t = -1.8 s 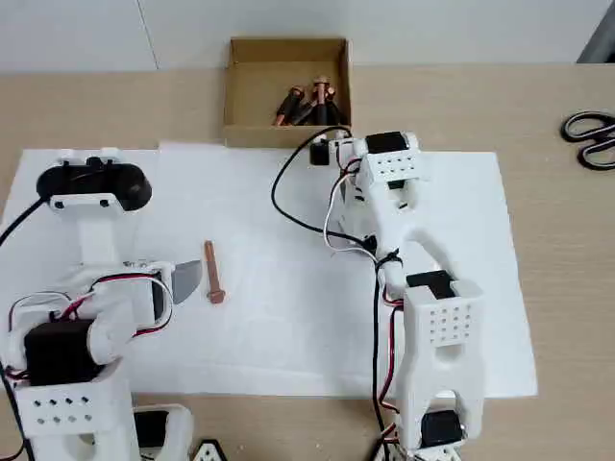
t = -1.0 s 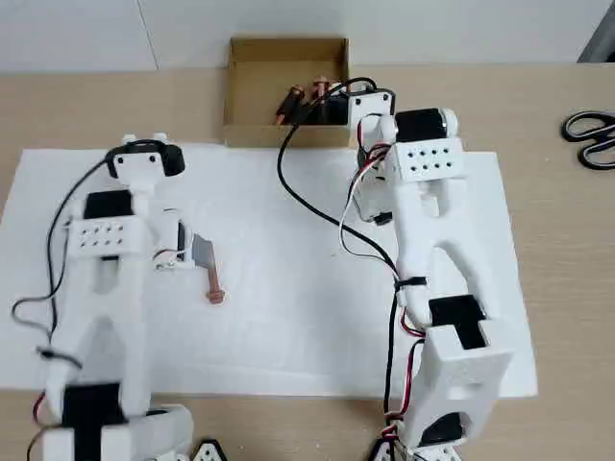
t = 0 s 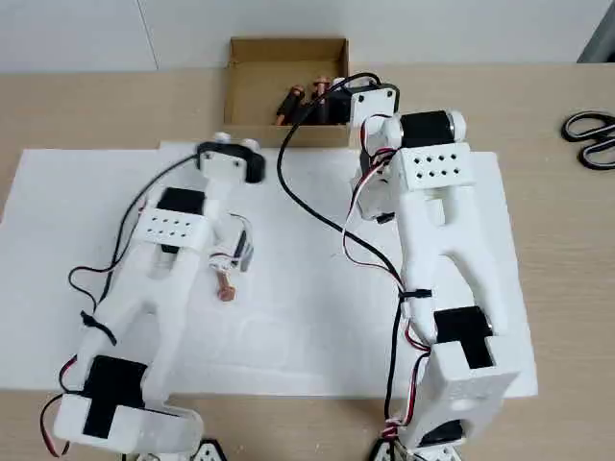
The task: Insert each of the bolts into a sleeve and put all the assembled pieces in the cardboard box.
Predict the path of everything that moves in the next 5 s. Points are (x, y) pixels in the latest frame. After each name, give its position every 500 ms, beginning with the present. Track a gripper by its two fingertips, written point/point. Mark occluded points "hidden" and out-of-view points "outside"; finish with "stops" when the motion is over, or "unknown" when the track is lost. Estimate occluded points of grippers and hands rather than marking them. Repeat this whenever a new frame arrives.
copper bolt: (221, 272) (224, 271) (226, 271) (227, 263) (223, 227) (234, 214) (244, 205) (244, 205) (244, 205) (244, 205) (241, 218)
black sleeve: (382, 208) (382, 208) (382, 208) (386, 208) (400, 206) hidden hidden hidden hidden hidden hidden
left gripper: (208, 249)/(252, 254) (208, 255)/(244, 260) (211, 261)/(236, 265) (223, 256)/(235, 262) (218, 219)/(227, 231) (223, 207)/(224, 221) (226, 195)/(228, 221) (197, 184)/(231, 187) (212, 194)/(240, 174) (220, 208)/(240, 188) (222, 220)/(234, 206)
right gripper: (372, 206)/(390, 202) (372, 206)/(390, 202) (372, 206)/(390, 202) (375, 206)/(394, 201) (394, 199)/(414, 196) (420, 177)/(439, 173) (409, 177)/(429, 173) (409, 177)/(429, 173) (397, 180)/(416, 175) stops

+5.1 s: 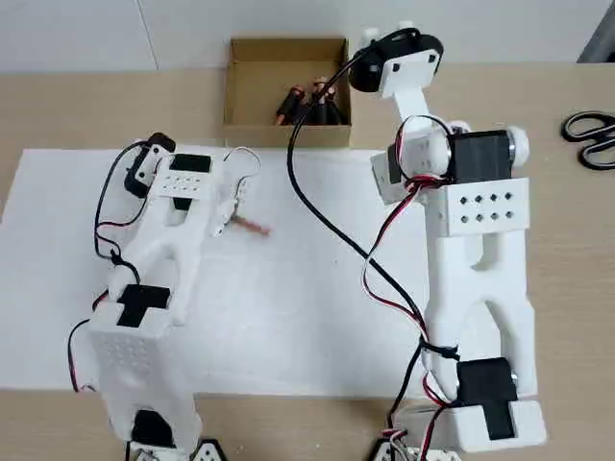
copper bolt: (240, 222) (231, 202) (230, 186) (229, 169) (235, 160) (268, 179) (301, 198) (326, 211) (316, 197) (317, 204) (322, 216)
left gripper: (222, 222)/(233, 210) (217, 193)/(231, 185) (218, 177)/(234, 171) (219, 160)/(237, 157) (227, 151)/(246, 150) (260, 170)/(280, 170) (293, 189)/(314, 190) (318, 201)/(339, 204) (308, 188)/(330, 190) (310, 195)/(332, 197) (314, 207)/(336, 210)
right gripper: (397, 180)/(416, 175) (397, 180)/(416, 175) (379, 199)/(399, 193) (361, 218)/(381, 211) (345, 235)/(365, 227) (337, 245)/(357, 236) (329, 254)/(349, 245) (322, 261)/(343, 253) stops

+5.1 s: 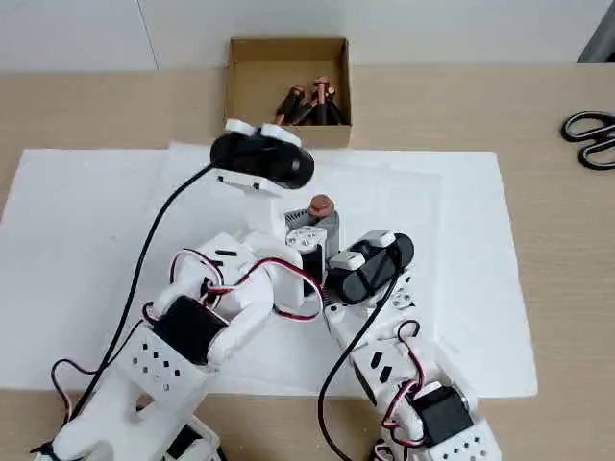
copper bolt: (322, 217) (323, 240) (331, 261) (350, 254) (346, 85) hidden hidden (307, 104) stops
black sleeve: hidden hidden hidden hidden (347, 94) hidden hidden (307, 115) stops
left gripper: (314, 208)/(336, 211) (313, 232)/(337, 238) (314, 238)/(353, 251) (210, 213)/(268, 211) (206, 249)/(264, 253) (206, 249)/(264, 253) (206, 249)/(264, 252) (195, 217)/(256, 218) (193, 214)/(253, 216) (197, 229)/(254, 232) (206, 239)/(260, 241)
right gripper: (322, 261)/(343, 253) (316, 263)/(337, 255) (321, 263)/(342, 255) (341, 259)/(362, 251) (336, 95)/(357, 89) (303, 101)/(319, 96) (303, 79)/(336, 71) (349, 31)/(424, 20) (403, 91)/(501, 84) (445, 206)/(543, 206) (423, 247)/(483, 250)

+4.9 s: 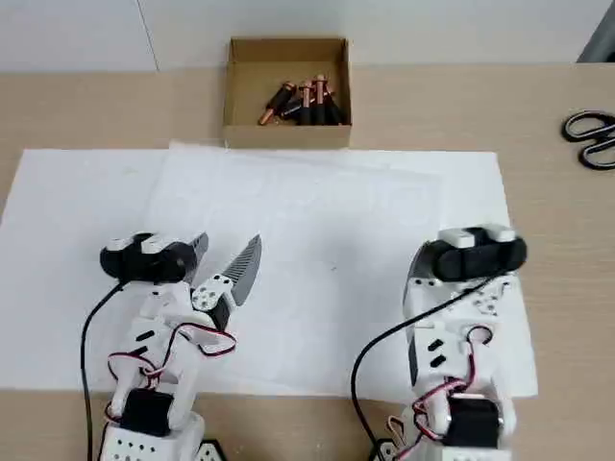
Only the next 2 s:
left gripper: (206, 232)/(259, 234) (208, 263)/(260, 269) stops
right gripper: (426, 242)/(487, 245) (411, 267)/(468, 270) stops

